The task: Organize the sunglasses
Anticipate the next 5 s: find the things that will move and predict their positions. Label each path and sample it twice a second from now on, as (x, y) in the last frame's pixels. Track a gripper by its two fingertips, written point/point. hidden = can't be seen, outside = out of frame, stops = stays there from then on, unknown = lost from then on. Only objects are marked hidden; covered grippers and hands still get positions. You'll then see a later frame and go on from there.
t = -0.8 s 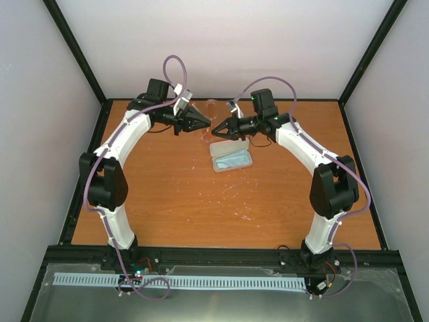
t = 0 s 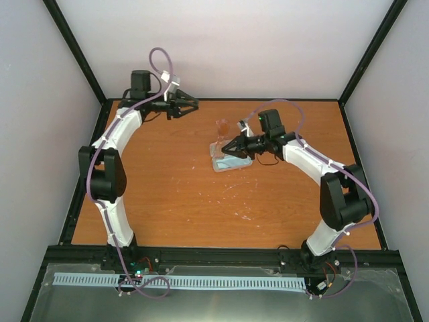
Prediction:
pink translucent sunglasses: (221, 138) (248, 139) (256, 138) (259, 139) (251, 146) (246, 153) (242, 156) (240, 158) (239, 160) stops
robot's left gripper: (199, 103)/(198, 108) (205, 129)/(205, 129) (210, 140)/(210, 140) (215, 153)/(215, 153) (216, 159)/(216, 160) (219, 164)/(219, 164) stops
robot's right gripper: (222, 150)/(222, 151) (244, 154)/(244, 154) (249, 145)/(249, 146) (251, 148)/(251, 148) (247, 155)/(247, 156) (243, 164)/(243, 164) (237, 161)/(237, 161) (235, 165)/(235, 165) (233, 166)/(236, 169) (235, 164)/(240, 169) (240, 161)/(240, 162)

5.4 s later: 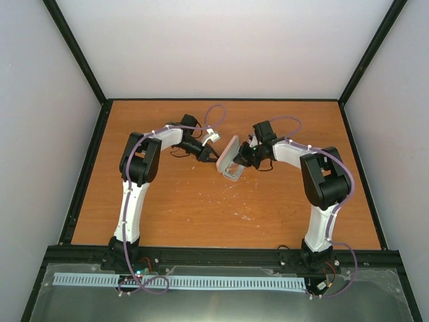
robot's left gripper: (221, 161)/(221, 162) (221, 161)/(221, 162) (220, 157)/(221, 159) (220, 153)/(221, 155) (221, 148)/(222, 150) (222, 147)/(223, 148) (225, 148)/(226, 149) (230, 151)/(230, 152) (232, 156)/(233, 157) (208, 121)/(215, 131) (151, 124)/(166, 129)
robot's right gripper: (234, 160)/(234, 161) (232, 160)/(234, 162) (262, 146)/(262, 147) (254, 165)/(255, 165) (246, 166)/(246, 166) (246, 165)/(246, 165) (245, 164)/(245, 164) (245, 163)/(245, 163) (243, 162)/(243, 162) (254, 155)/(257, 157) (273, 151)/(281, 156)

